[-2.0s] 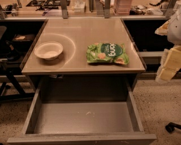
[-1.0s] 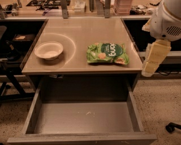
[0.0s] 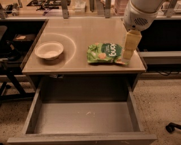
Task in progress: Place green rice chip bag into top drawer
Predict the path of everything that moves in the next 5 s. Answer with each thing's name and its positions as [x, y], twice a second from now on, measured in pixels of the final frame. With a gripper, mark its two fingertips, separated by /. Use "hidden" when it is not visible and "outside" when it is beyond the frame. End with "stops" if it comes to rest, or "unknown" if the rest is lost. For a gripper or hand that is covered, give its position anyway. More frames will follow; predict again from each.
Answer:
robot gripper with yellow fingers: [125, 62]/[124, 24] [117, 55]/[117, 24] [112, 53]/[113, 26] [114, 56]/[114, 31] [113, 59]/[114, 35] [111, 61]/[112, 38] [109, 64]/[110, 40] [109, 65]/[110, 42] [109, 63]/[110, 44] [109, 61]/[110, 48] [109, 58]/[110, 54]

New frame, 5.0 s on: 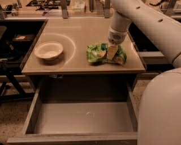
green rice chip bag: [107, 53] [107, 53] [110, 57] [116, 63] [118, 65] [119, 71] [120, 85] [111, 96] [100, 100] [89, 105] [84, 105]
robot gripper with yellow fingers: [109, 58]/[110, 54] [109, 58]/[110, 54] [113, 62]/[114, 58] [119, 68]/[120, 63] [122, 70]/[123, 65] [124, 76]/[124, 71] [124, 90]/[125, 85] [116, 101]/[116, 96] [105, 105]/[105, 100] [93, 109]/[94, 104] [89, 110]/[89, 105]

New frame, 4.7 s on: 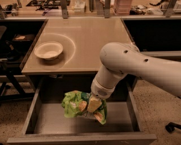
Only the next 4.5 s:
green rice chip bag: [85, 106] [83, 104] [83, 103] [84, 103] [85, 103] [86, 104] [86, 106] [85, 108] [84, 110] [84, 110]
robot gripper with yellow fingers: [90, 110]/[90, 106] [88, 109]/[89, 104] [88, 108]/[88, 104] [88, 107]/[89, 103] [89, 108]/[90, 104] [90, 108]/[91, 104] [90, 110]/[91, 103] [89, 113]/[91, 100] [89, 119]/[90, 95] [98, 117]/[99, 91]

